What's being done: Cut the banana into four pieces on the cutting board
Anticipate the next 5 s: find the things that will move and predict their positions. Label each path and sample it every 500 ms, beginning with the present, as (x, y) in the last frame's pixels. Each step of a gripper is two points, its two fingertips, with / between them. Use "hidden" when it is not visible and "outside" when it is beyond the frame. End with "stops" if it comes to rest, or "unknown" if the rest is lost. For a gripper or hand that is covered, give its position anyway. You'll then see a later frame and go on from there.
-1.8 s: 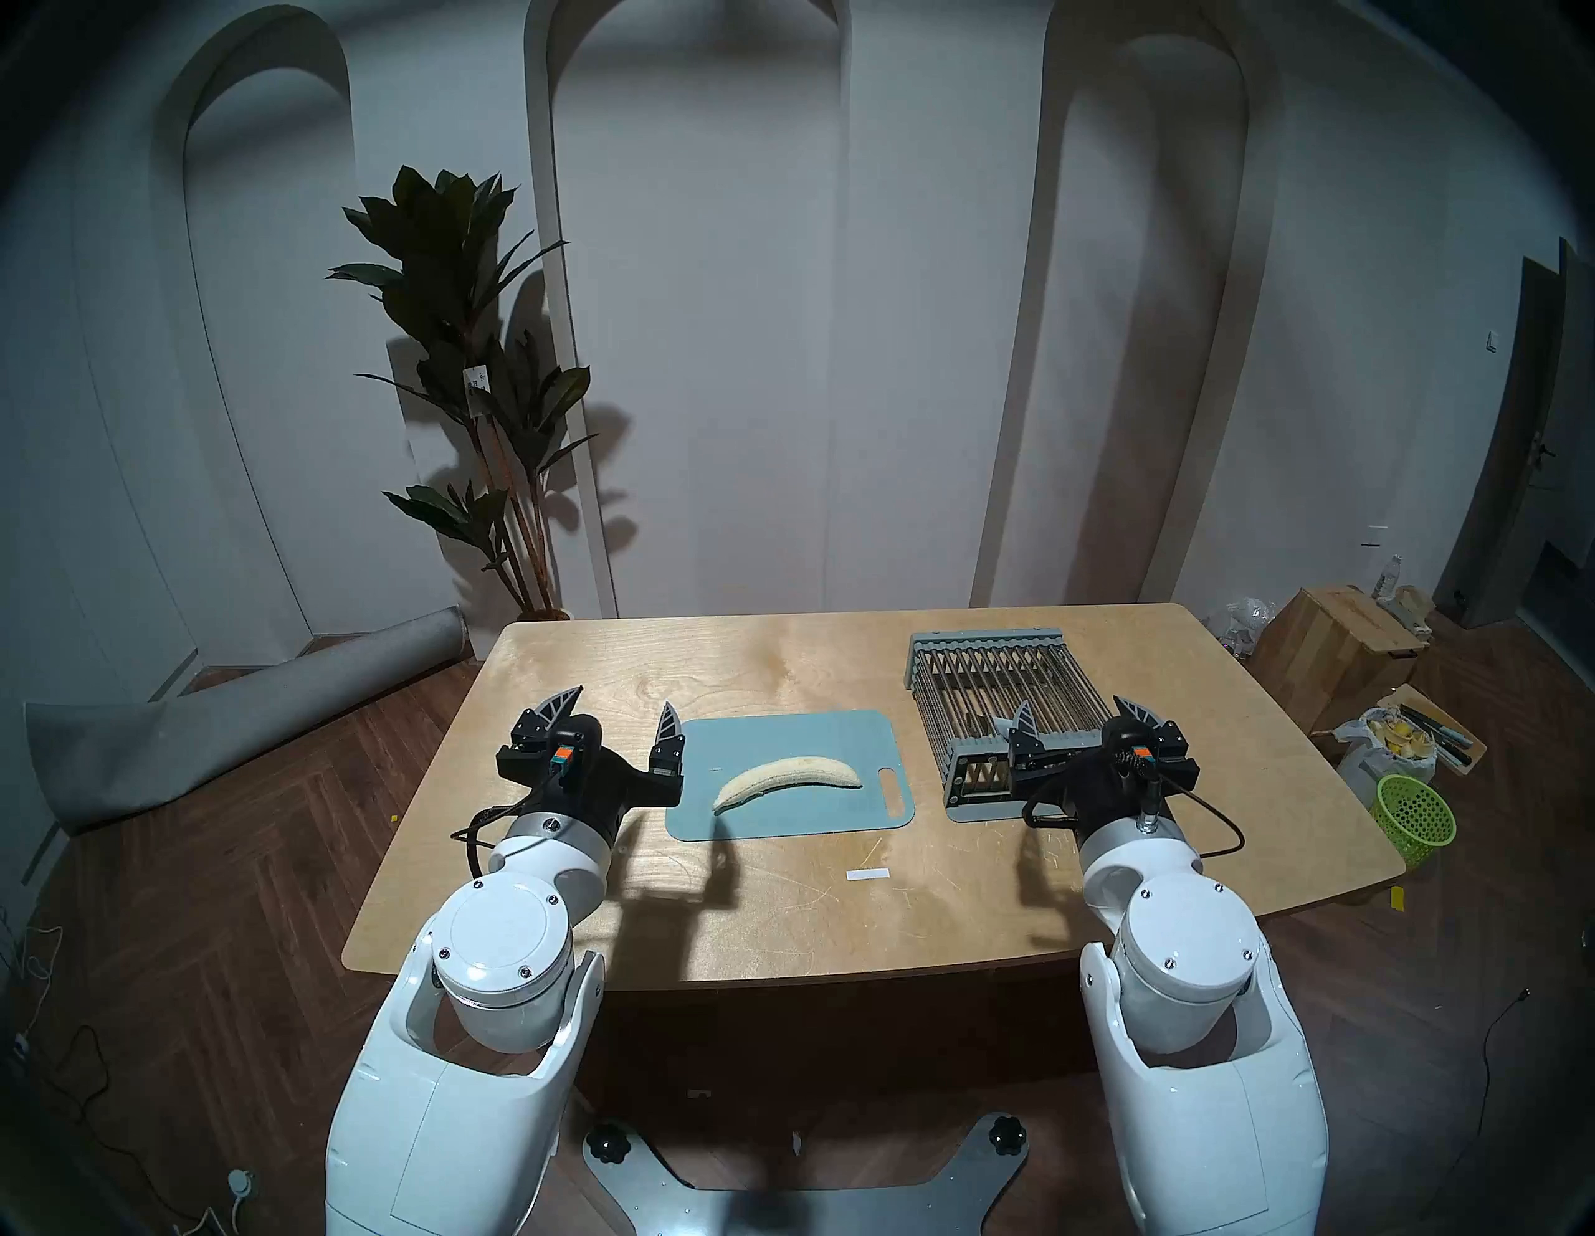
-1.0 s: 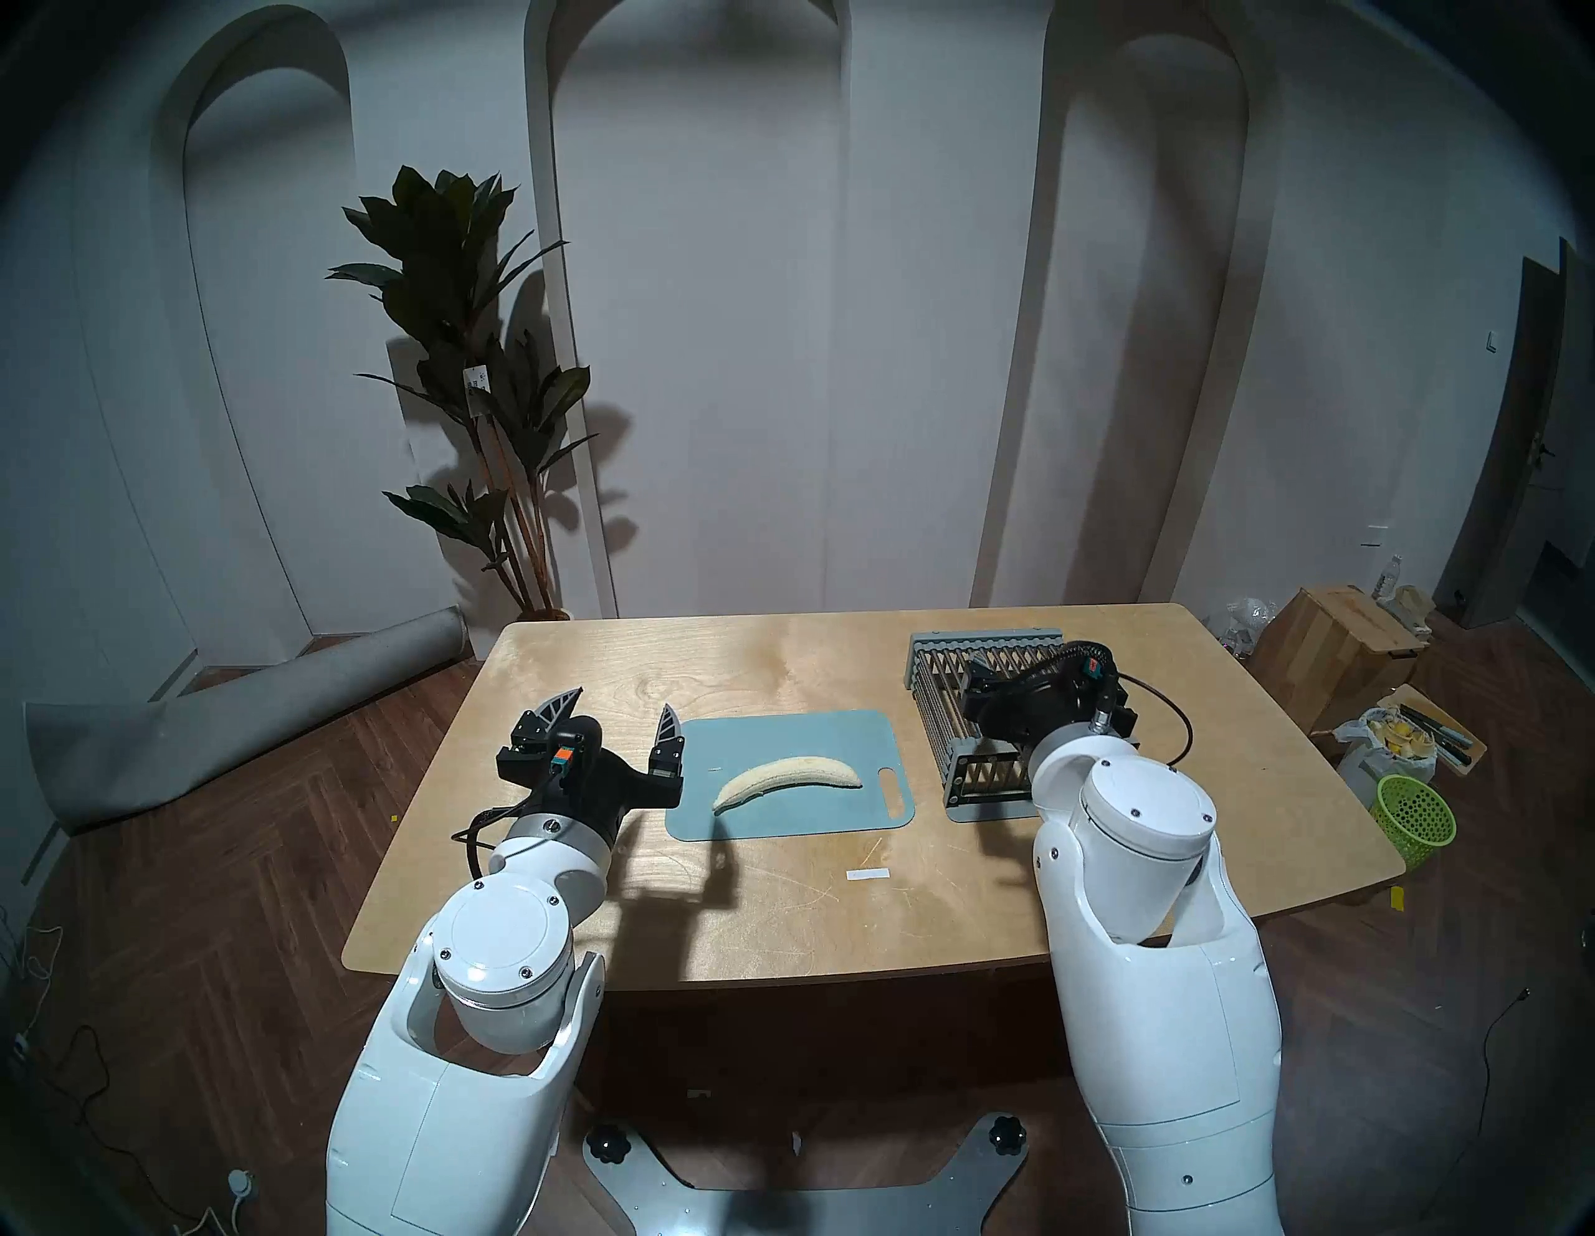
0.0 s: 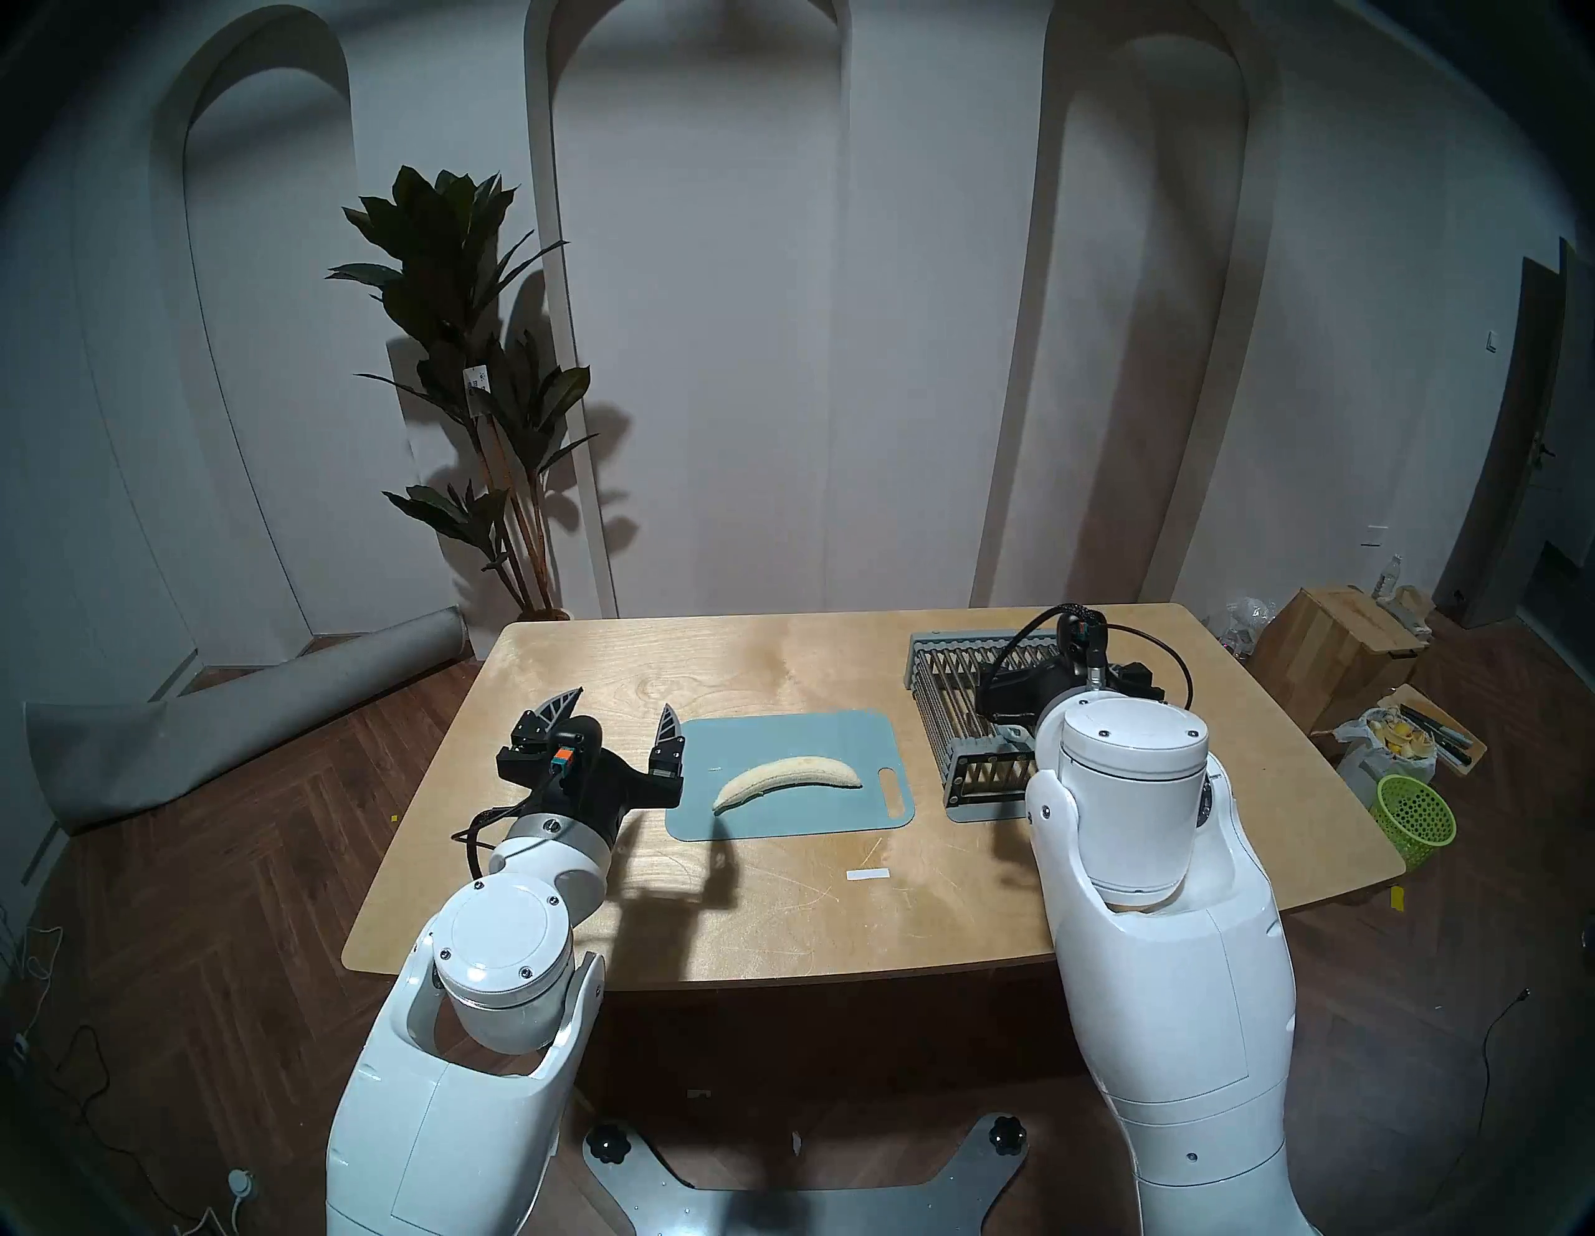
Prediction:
robot's right gripper: (1078, 665)/(996, 664) (1056, 691)/(979, 682) (1055, 693)/(977, 684) (1058, 688)/(981, 683) (1045, 717)/(970, 709) (1043, 728)/(970, 717) (1039, 732)/(968, 720) (1033, 720)/(963, 710) (1016, 717)/(947, 709) (1012, 727)/(943, 718) (989, 728)/(986, 727)

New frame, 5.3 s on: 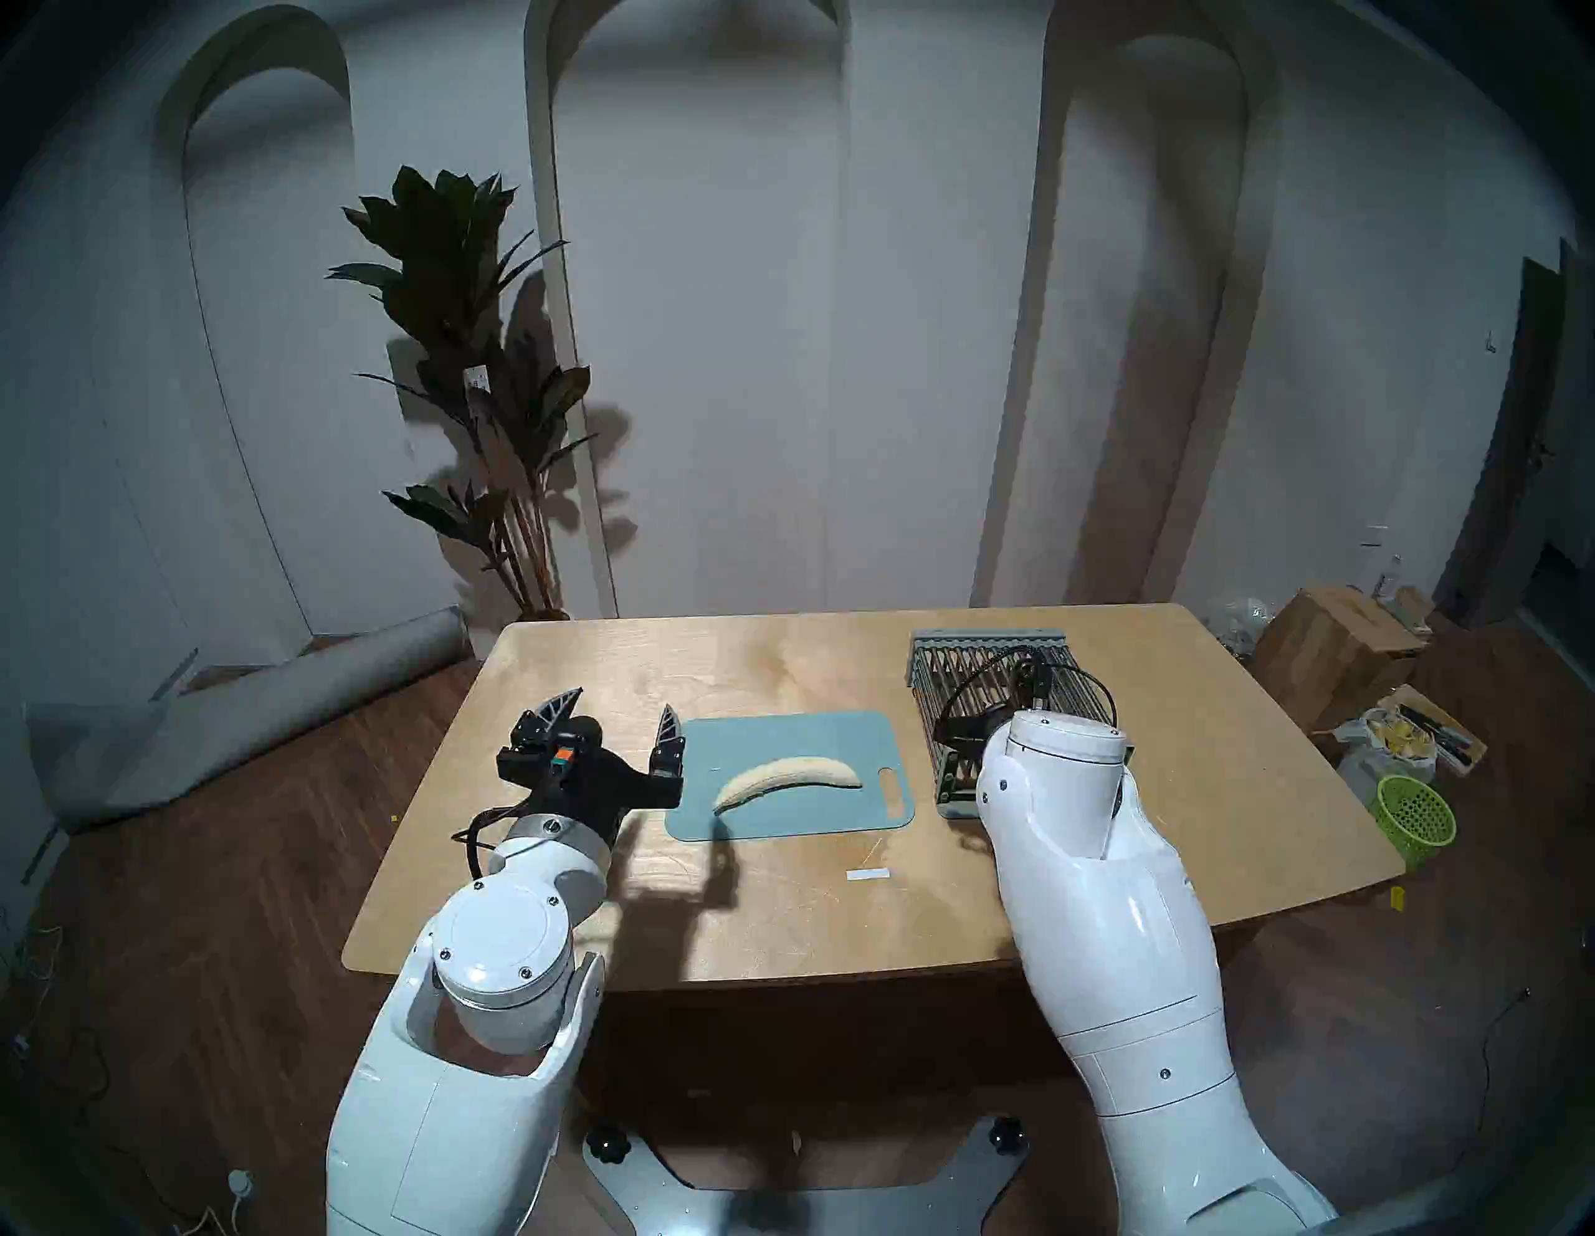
knife with light blue handle: hidden hidden hidden hidden hidden (954, 603) (934, 606) (902, 620) (869, 657) (867, 696) (830, 737)
robot's right gripper: (986, 721)/(983, 721) (983, 710)/(981, 710) (987, 709)/(985, 709) (989, 695)/(987, 695) (975, 654)/(972, 654) (951, 623)/(948, 623) (947, 638)/(944, 638) (909, 654)/(907, 654) (884, 690)/(882, 691) (881, 730)/(879, 732) (850, 770)/(848, 772)

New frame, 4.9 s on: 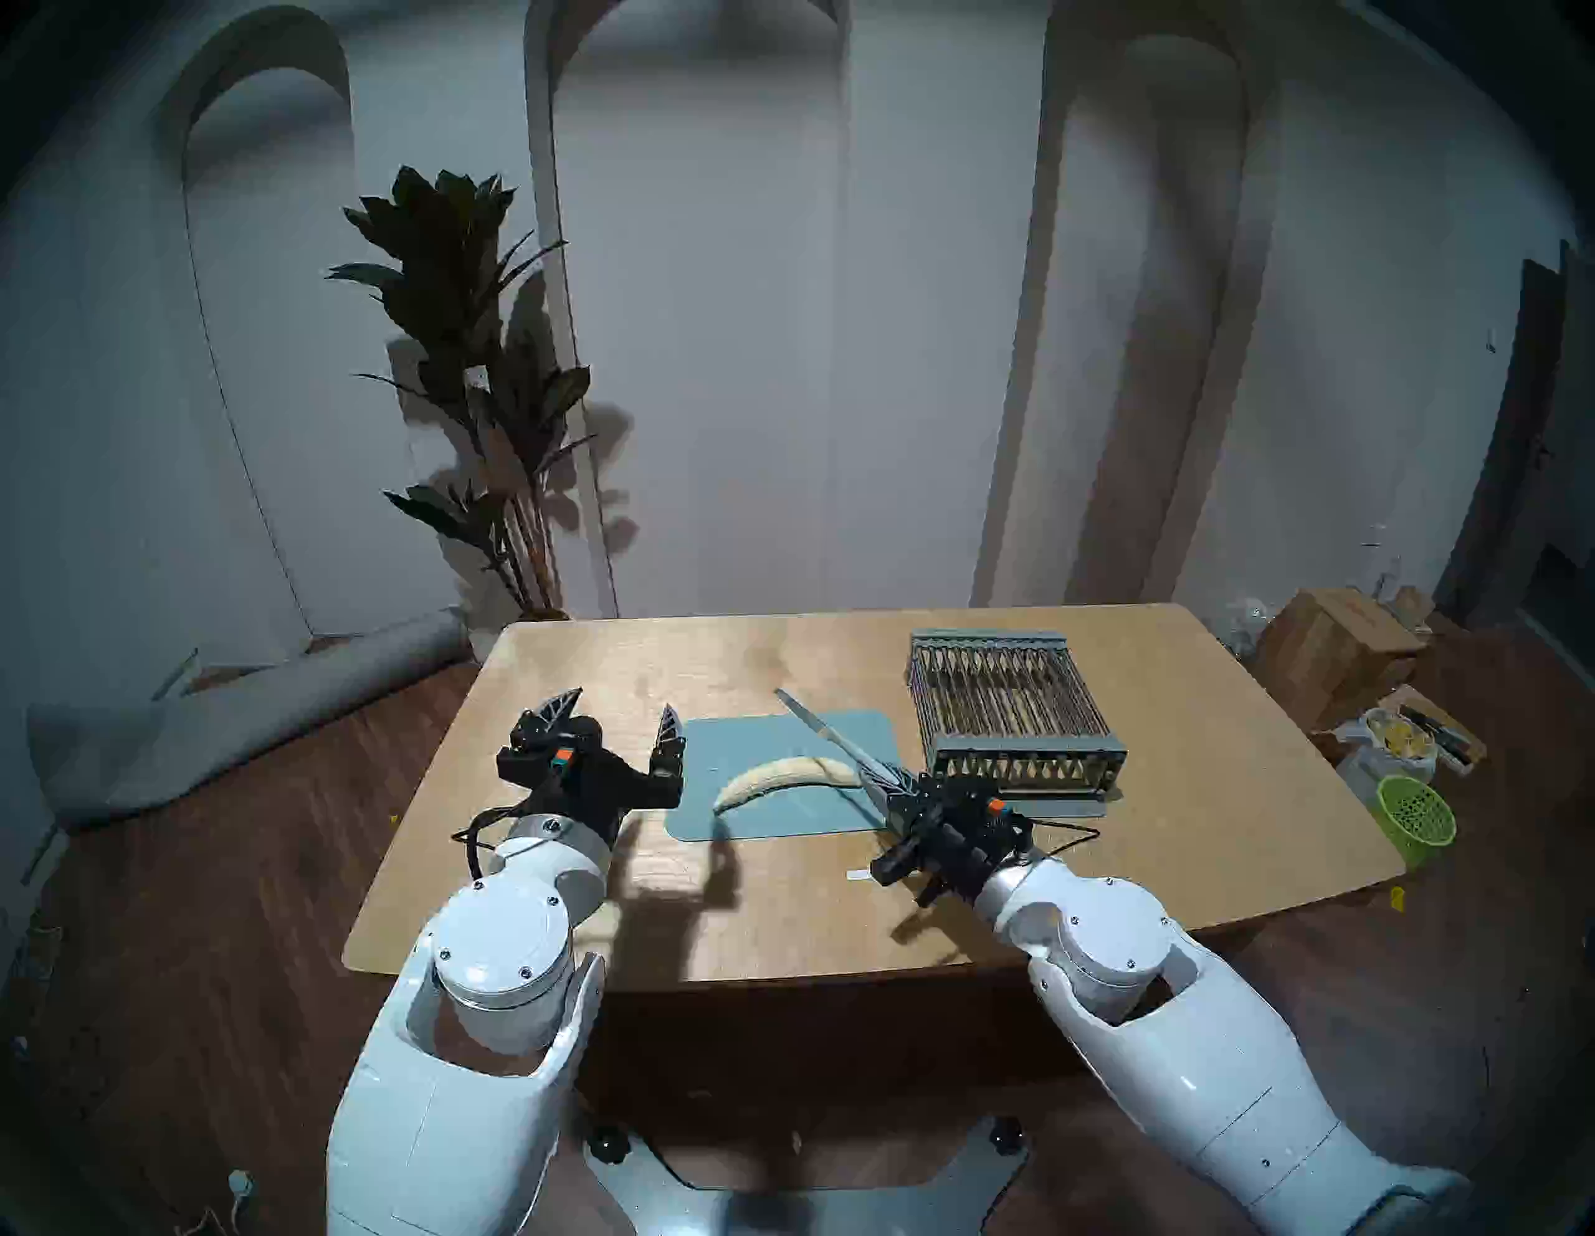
knife with light blue handle: (835, 738) (810, 734) (805, 749) (807, 771) (793, 774) (796, 778) (803, 784) (797, 789) (788, 795) stops
robot's left gripper: (574, 697)/(657, 711) (574, 697)/(657, 711) (574, 697)/(657, 711) (574, 697)/(657, 711) (574, 697)/(657, 711) (574, 697)/(657, 711) (612, 701)/(627, 704) (684, 714)/(686, 715) (708, 695)/(709, 697) (722, 719)/(724, 721) (762, 703)/(764, 705)
robot's right gripper: (855, 767)/(853, 768) (820, 769)/(819, 770) (824, 785)/(822, 786) (828, 807)/(827, 808) (811, 802)/(809, 803) (815, 805)/(813, 806) (825, 818)/(823, 819) (814, 819)/(812, 820) (808, 821)/(806, 822) stops

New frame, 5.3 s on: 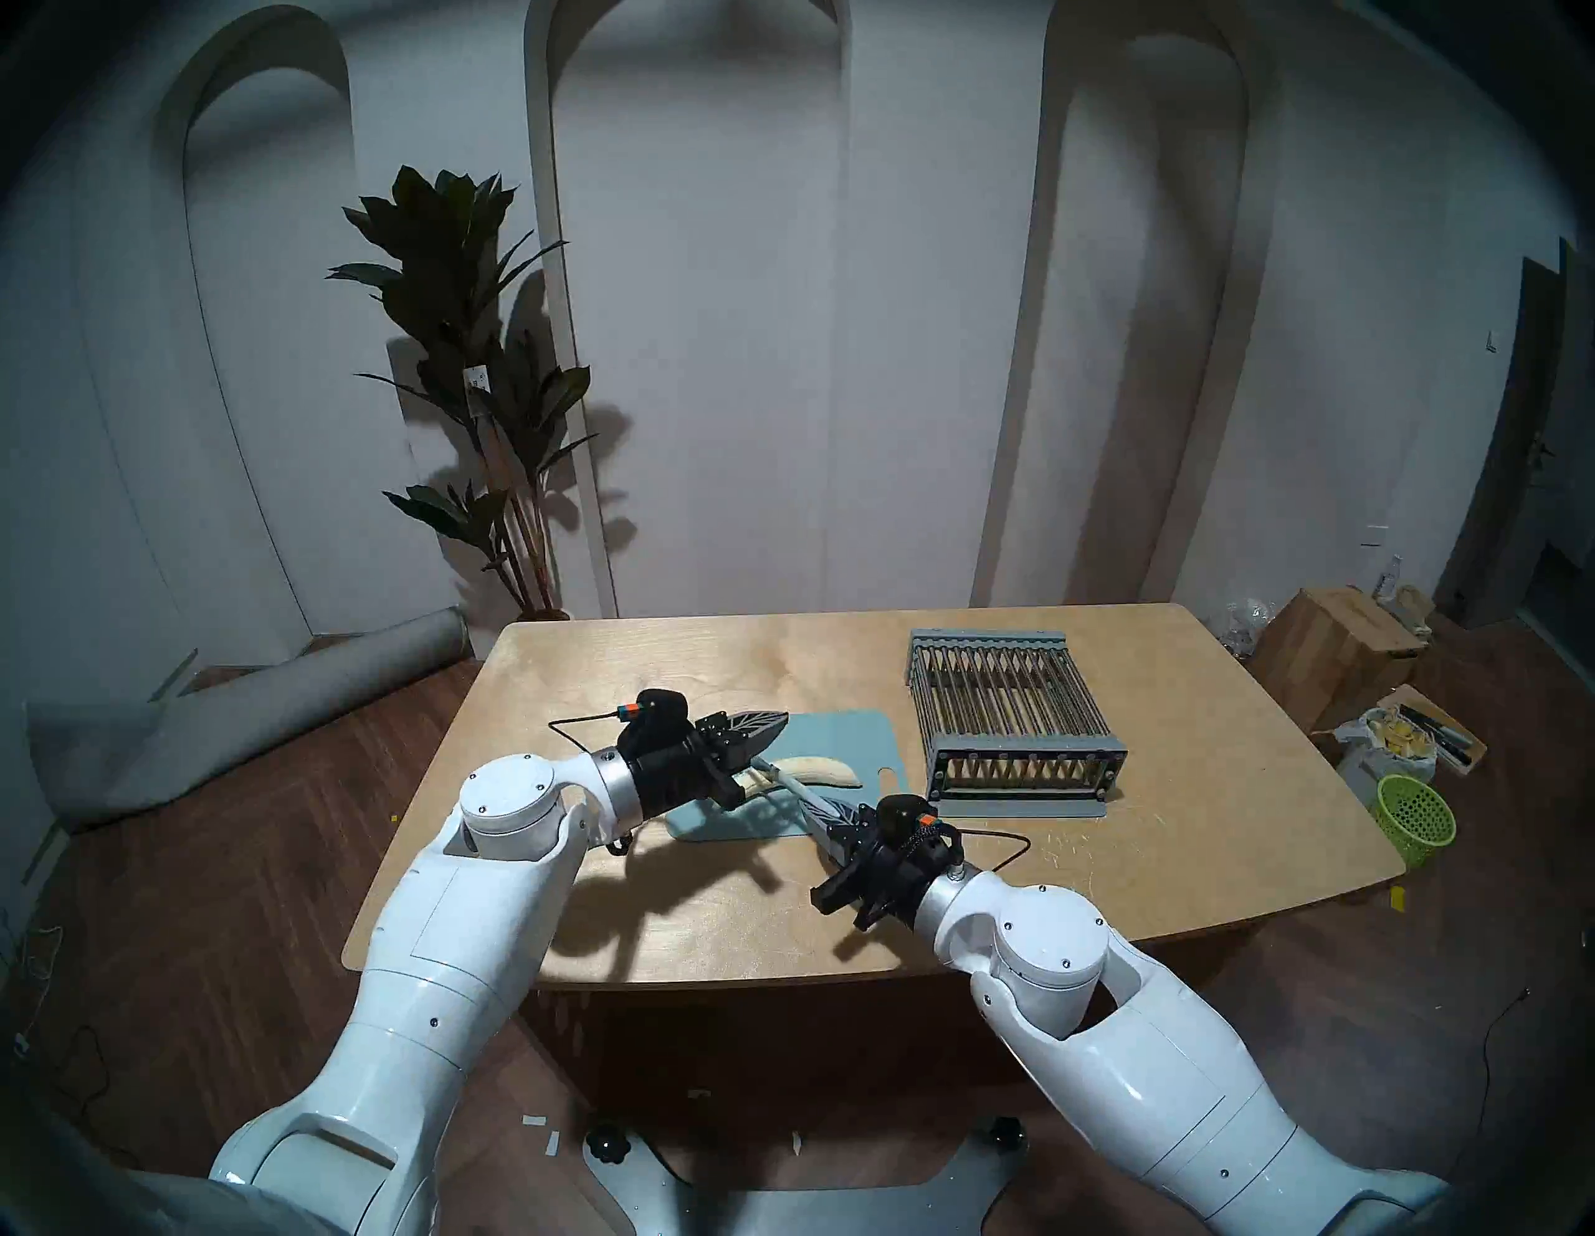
knife with light blue handle: (783, 780) (783, 780) (781, 782) (776, 793) (780, 798) (784, 803) (792, 802) (809, 775) (815, 738) (830, 739) (846, 765)
robot's left gripper: (777, 721)/(779, 721) (778, 762)/(778, 763) (772, 724)/(773, 725) (792, 769)/(793, 770) (788, 780)/(789, 781) (790, 786)/(792, 788) (789, 774)/(790, 775) (667, 575)/(668, 576) (646, 581)/(647, 582) (736, 647)/(737, 648) (861, 642)/(862, 643)
robot's right gripper: (798, 806)/(796, 807) (805, 798)/(803, 800) (799, 813)/(797, 815) (795, 824)/(793, 825) (800, 831)/(798, 832) (807, 837)/(805, 838) (815, 830)/(813, 831) (825, 805)/(823, 806) (816, 760)/(814, 761) (844, 768)/(842, 768) (856, 792)/(854, 793)

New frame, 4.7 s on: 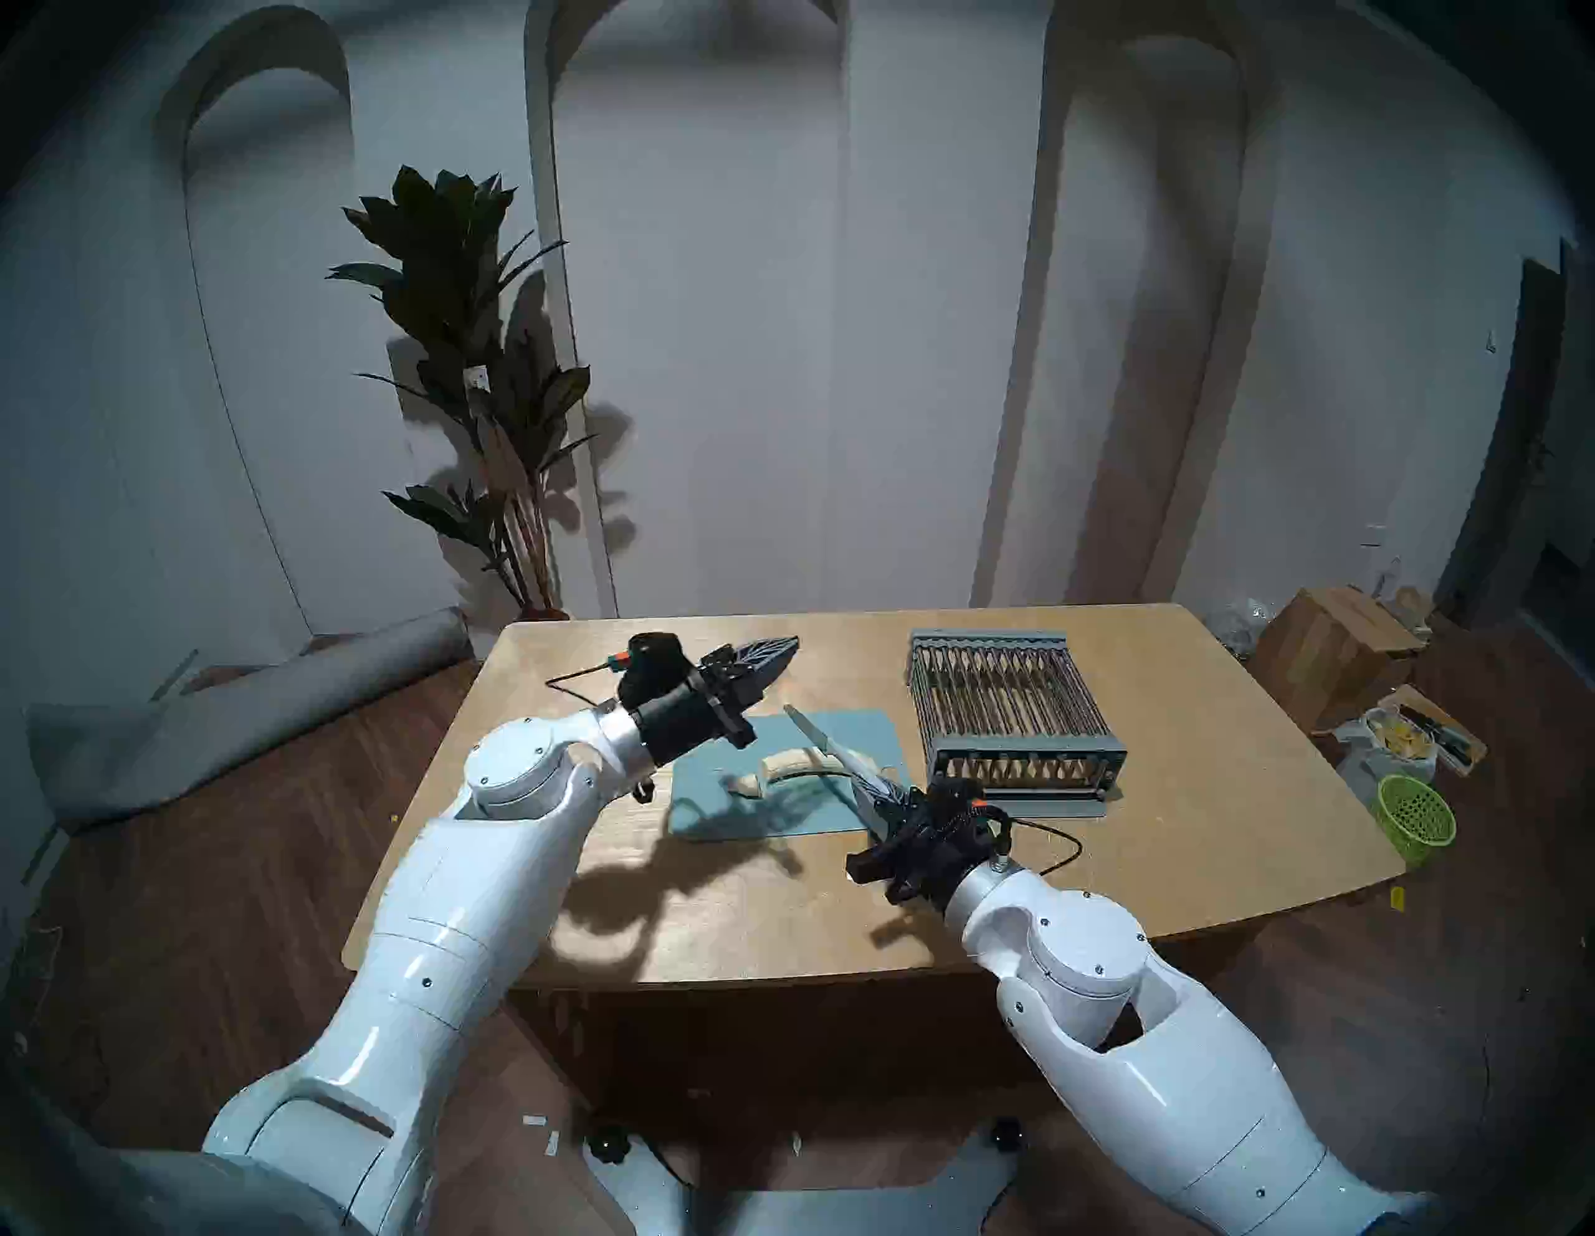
robot's left gripper: (786, 645)/(788, 646) (875, 656)/(877, 658) (854, 719)/(855, 720) (834, 730)/(835, 731) (837, 749)/(838, 750) (832, 759)/(833, 761) (829, 758)/(831, 760) (789, 717)/(790, 718) (767, 683)/(768, 684) (765, 672)/(767, 672) (780, 654)/(782, 655)

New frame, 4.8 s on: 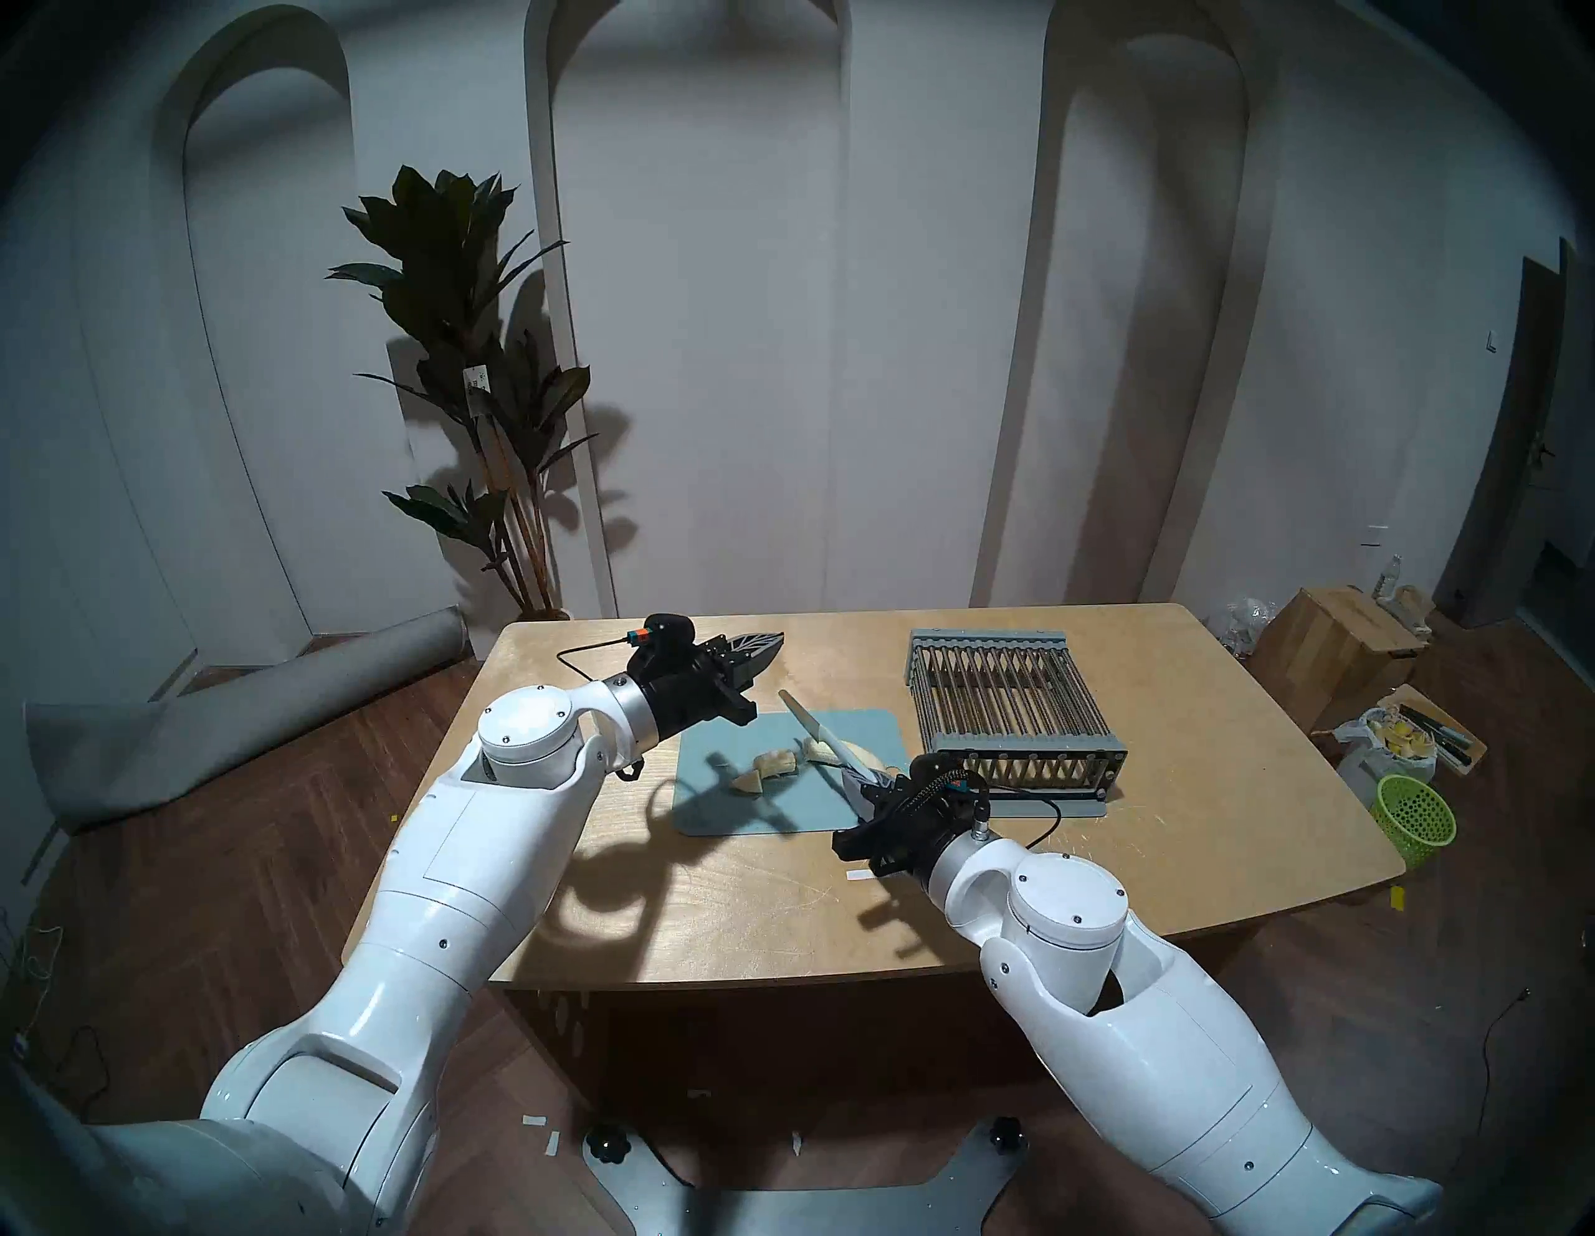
knife with light blue handle: (830, 740) (867, 753) (877, 765) (877, 780) (872, 781) (866, 779) (867, 781) (867, 780) (860, 776) (845, 757) (836, 736)
robot's left gripper: (773, 641)/(774, 641) (810, 710)/(811, 711) (846, 682)/(847, 684) (902, 687)/(903, 688) (885, 747)/(886, 748) (867, 763)/(868, 765) (869, 769)/(870, 771) (868, 766)/(869, 768) (855, 761)/(856, 763) (826, 765)/(827, 766) (806, 787)/(807, 789)
robot's right gripper: (840, 772)/(838, 773) (883, 788)/(880, 789) (886, 806)/(884, 807) (885, 813)/(883, 814) (875, 794)/(873, 794) (870, 804)/(868, 805) (873, 806)/(871, 807) (872, 807)/(870, 807) (864, 803)/(862, 803) (850, 794)/(848, 795) (835, 765)/(833, 765)

